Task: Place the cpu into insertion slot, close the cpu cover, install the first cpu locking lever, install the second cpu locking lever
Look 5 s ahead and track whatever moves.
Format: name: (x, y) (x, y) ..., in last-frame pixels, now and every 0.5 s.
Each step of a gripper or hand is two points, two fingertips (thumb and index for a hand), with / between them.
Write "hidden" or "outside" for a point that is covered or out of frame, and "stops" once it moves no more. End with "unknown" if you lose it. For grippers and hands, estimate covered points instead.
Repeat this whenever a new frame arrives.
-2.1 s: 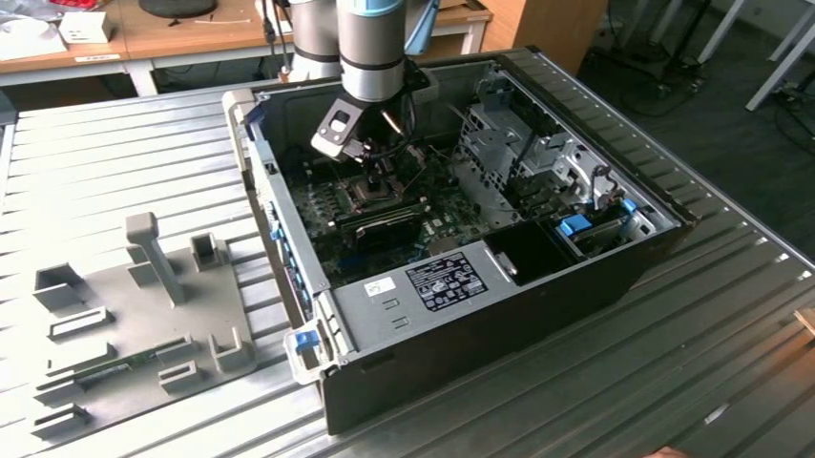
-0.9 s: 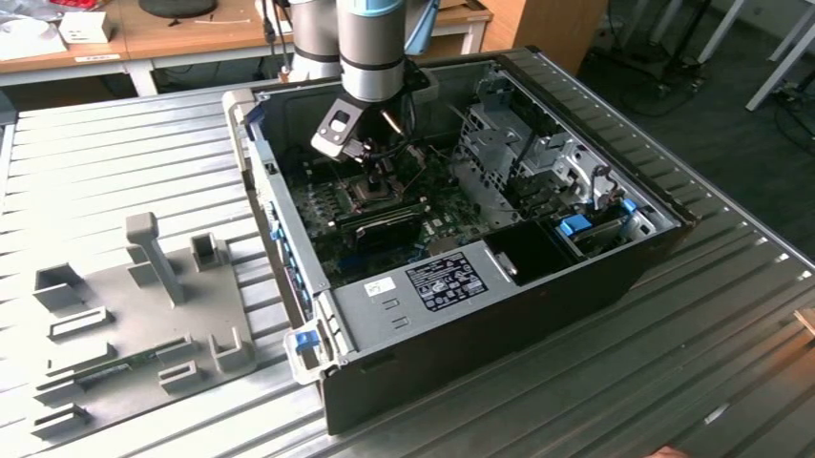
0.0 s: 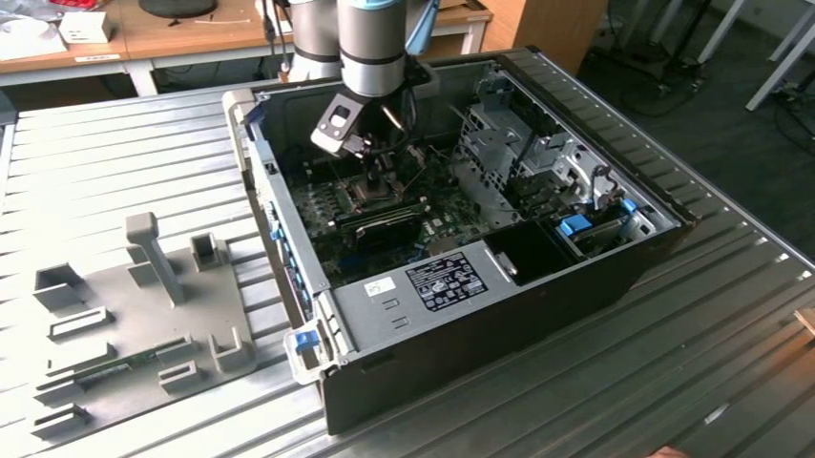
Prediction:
gripper: (375, 184)/(375, 184) (375, 181)/(375, 181) (375, 177)/(375, 177) (375, 175)/(375, 175) (375, 174)/(375, 174) (376, 173)/(375, 173) (376, 171)/(376, 171) (376, 169)/(376, 169) (376, 166)/(376, 166) stops

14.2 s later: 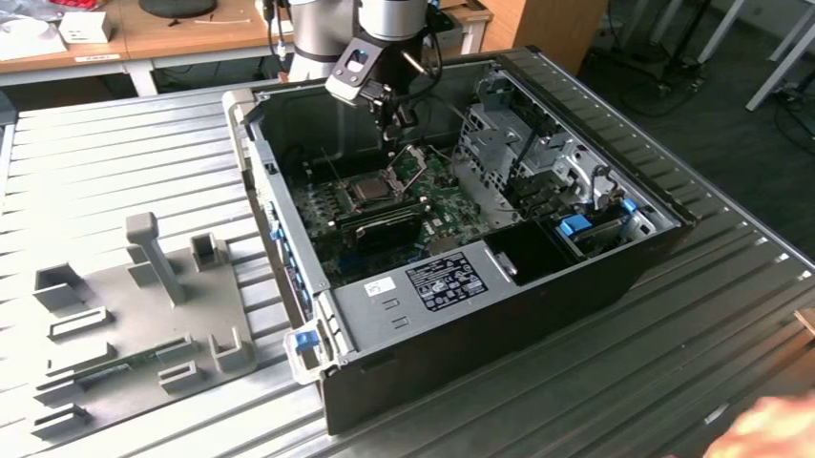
human hand: (716, 449)/(762, 406) outside outside outside outside outside outside (717, 448)/(756, 447) (705, 449)/(743, 412) (688, 448)/(732, 397) outside

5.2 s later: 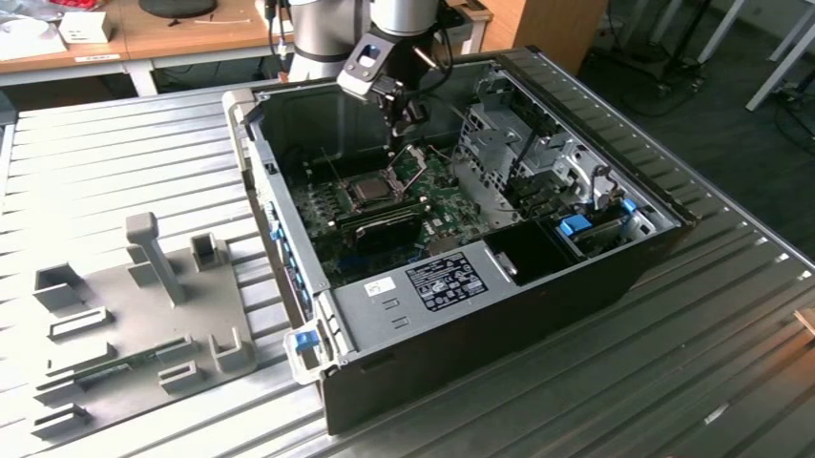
gripper: (397, 145)/(397, 145) (399, 145)/(398, 145) (400, 144)/(400, 144) (401, 144)/(401, 144) (401, 144)/(401, 144) (402, 144)/(402, 144) (403, 144)/(402, 144) (405, 143)/(405, 143) (408, 142)/(408, 142) stops

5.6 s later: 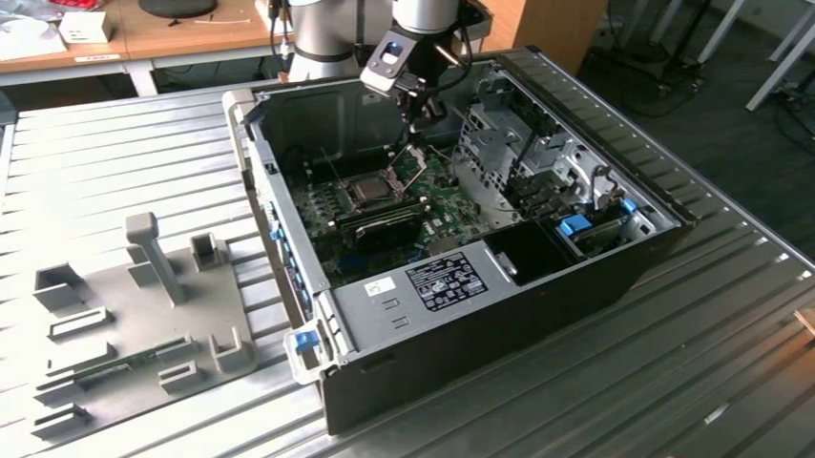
gripper: (413, 141)/(413, 141) (414, 141)/(414, 141) (418, 140)/(418, 140) (421, 139)/(421, 139) (423, 139)/(423, 139) (426, 138)/(426, 138) (428, 139)/(428, 139) (430, 140)/(429, 140) (430, 142)/(430, 142) stops

